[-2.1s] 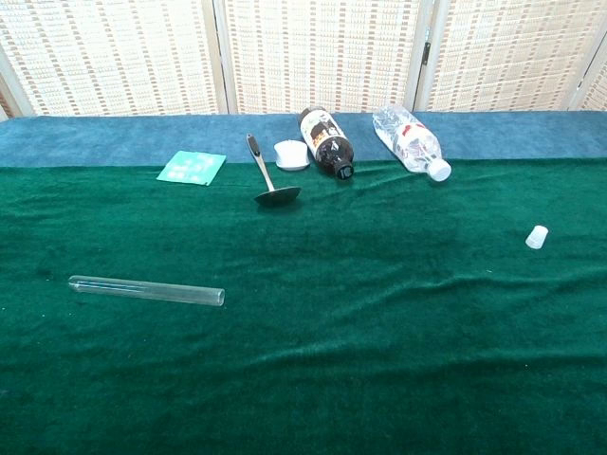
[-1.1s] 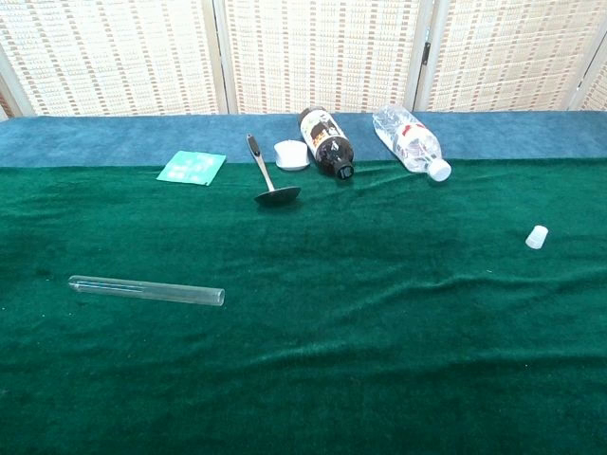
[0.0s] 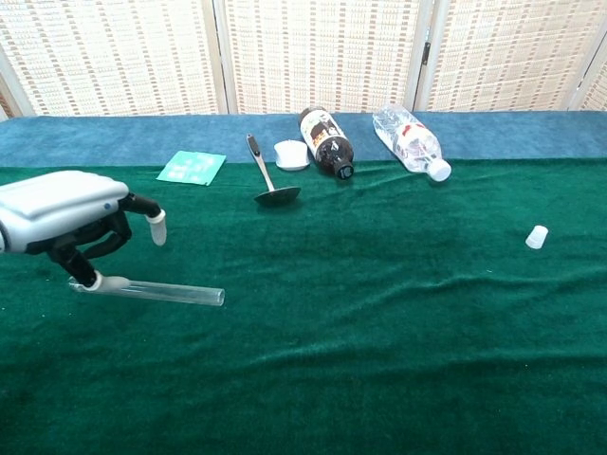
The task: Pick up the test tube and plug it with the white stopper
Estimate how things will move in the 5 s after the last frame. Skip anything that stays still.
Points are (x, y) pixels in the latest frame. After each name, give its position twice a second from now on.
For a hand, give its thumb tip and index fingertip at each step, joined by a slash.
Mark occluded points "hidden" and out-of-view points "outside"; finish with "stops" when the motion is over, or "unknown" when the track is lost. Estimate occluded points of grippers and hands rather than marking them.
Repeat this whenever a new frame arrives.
clear glass test tube: (147, 290) (147, 290) (146, 291) (145, 290) (145, 285) (155, 268) (161, 252) (164, 245) (159, 245) (157, 249) (155, 255)
white stopper: (537, 237) (537, 237) (537, 237) (537, 237) (537, 237) (537, 237) (537, 237) (537, 237) (537, 237) (536, 237) (521, 241)
left robot hand: (127, 282)/(160, 243) (141, 295)/(162, 267) (140, 298)/(155, 277) (134, 298)/(145, 280) (132, 292)/(143, 278) (142, 276)/(152, 261) (147, 262)/(158, 247) (149, 255)/(161, 239) (144, 255)/(156, 239) (142, 260)/(155, 244) (140, 265)/(153, 249)
right robot hand: outside outside outside outside outside outside outside outside (605, 241)/(602, 221) (595, 245)/(543, 228) (585, 246)/(534, 228)

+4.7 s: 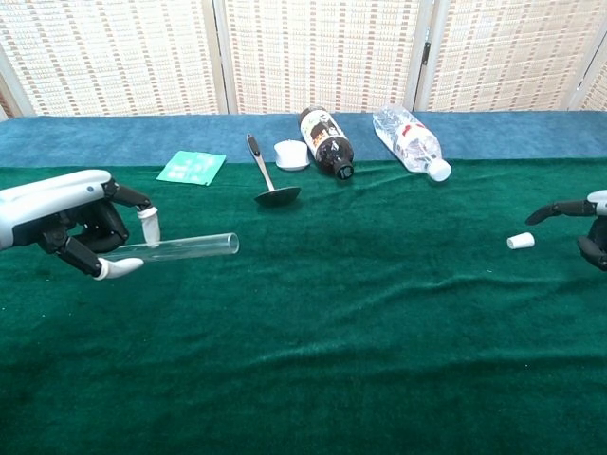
clear glass test tube: (156, 251) (154, 257) (154, 260) (152, 260) (151, 260) (149, 259) (149, 260) (148, 262) (146, 264) (143, 265) (141, 265)
white stopper: (521, 241) (521, 241) (512, 241) (507, 241) stops
left robot hand: (141, 262)/(154, 246) (140, 267)/(152, 252) (140, 270)/(152, 255) (138, 271)/(150, 256) (138, 270)/(149, 254) (136, 269)/(147, 253) (136, 271)/(147, 255) (136, 272)/(147, 257) (134, 274)/(145, 259) (131, 275)/(142, 260) (129, 276)/(140, 261)
right robot hand: (580, 240)/(527, 222) (588, 250)/(538, 232) (573, 250)/(521, 233) (567, 243)/(513, 225) (561, 220)/(530, 191) (562, 227)/(534, 178) (558, 247)/(521, 199) (534, 248)/(507, 217) (519, 246)/(501, 228) (513, 245)/(500, 232) (509, 243)/(496, 233)

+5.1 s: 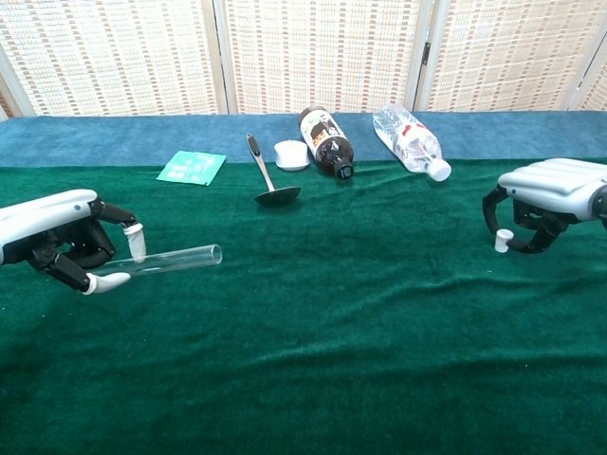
clear glass test tube: (140, 265) (151, 250) (199, 220) (235, 182) (247, 180) (250, 179) (250, 178) (250, 177) (243, 181) (238, 186) (233, 193)
white stopper: (504, 241) (493, 212) (428, 97) (351, 58) (323, 71) (321, 72) (315, 75) (302, 81) (288, 91) (285, 102) (285, 114)
left robot hand: (128, 276)/(139, 262) (138, 262)/(149, 247) (182, 237)/(192, 223) (218, 209)/(228, 195) (232, 207)/(241, 195) (234, 208)/(244, 195) (235, 206)/(244, 194) (236, 203)/(245, 192) (234, 202)/(241, 191) (233, 201)/(238, 191) (230, 203)/(236, 194)
right robot hand: (508, 243)/(495, 233) (499, 212)/(484, 203) (438, 92)/(417, 82) (363, 53)/(340, 42) (335, 66)/(310, 55) (333, 66)/(309, 55) (325, 70)/(301, 59) (312, 77)/(287, 68) (297, 90)/(273, 83) (295, 102)/(271, 94) (295, 114)/(272, 107)

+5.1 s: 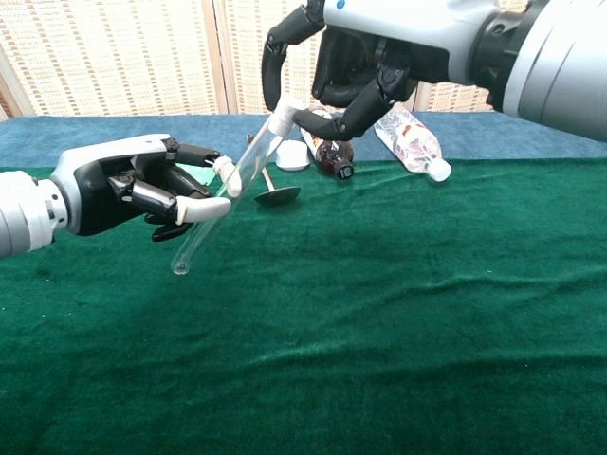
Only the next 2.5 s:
clear glass test tube: (232, 194) (230, 192) (206, 212) (195, 253) (201, 269) (204, 271)
white stopper: (285, 116) (279, 115) (267, 169) (263, 254) (268, 278) (271, 284)
left robot hand: (230, 204)/(235, 194) (226, 206)/(231, 196) (201, 224)/(207, 212) (190, 261)/(197, 249) (185, 265)/(193, 252) (131, 211)/(151, 192)
right robot hand: (295, 116)/(272, 109) (293, 114)/(234, 46) (368, 56)/(327, 0) (461, 68)/(431, 0) (499, 73)/(477, 0) (544, 33)/(536, 0)

